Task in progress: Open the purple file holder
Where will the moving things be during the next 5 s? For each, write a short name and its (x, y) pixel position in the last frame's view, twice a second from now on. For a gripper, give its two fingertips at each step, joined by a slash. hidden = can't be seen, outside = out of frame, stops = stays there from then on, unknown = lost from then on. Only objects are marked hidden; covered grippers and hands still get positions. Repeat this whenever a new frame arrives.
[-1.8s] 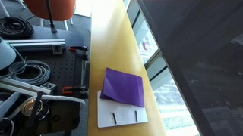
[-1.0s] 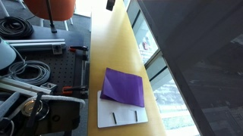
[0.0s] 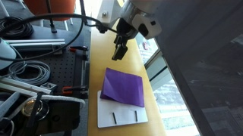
gripper: (114, 60)/(115, 45) (110, 82)/(111, 65) (109, 93)/(111, 75) (111, 98)/(113, 81) (116, 97)/(118, 81) (120, 79)/(122, 66) (117, 77)/(119, 64) (115, 90)/(118, 75) (113, 98)/(118, 83) (107, 93)/(112, 78) (106, 94)/(111, 80)

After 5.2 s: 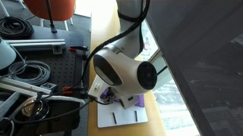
purple file holder: (123, 88) (123, 88) (123, 88) (123, 88) (123, 87) (123, 86) (123, 82) (123, 81) (126, 84) (129, 88) (129, 79)
gripper: (106, 97)/(111, 82) (104, 100)/(109, 85) (103, 100)/(109, 86) (107, 99)/(112, 85) (108, 96)/(112, 83) (109, 93)/(112, 85) (111, 89)/(111, 88) (115, 83)/(115, 83) (121, 79)/(121, 79) (127, 64)/(127, 64) (125, 52)/(125, 52)

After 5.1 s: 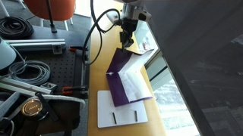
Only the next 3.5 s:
purple file holder: (129, 76) (129, 77) (130, 73) (129, 71) (128, 69) (127, 70) (125, 73) (125, 73)
gripper: (123, 52)/(123, 52) (123, 54)/(123, 54) (123, 48)/(123, 48) (121, 45)/(121, 45) (120, 42)/(118, 41) (126, 37)/(120, 33) (127, 36)/(121, 29) (123, 43)/(119, 32)

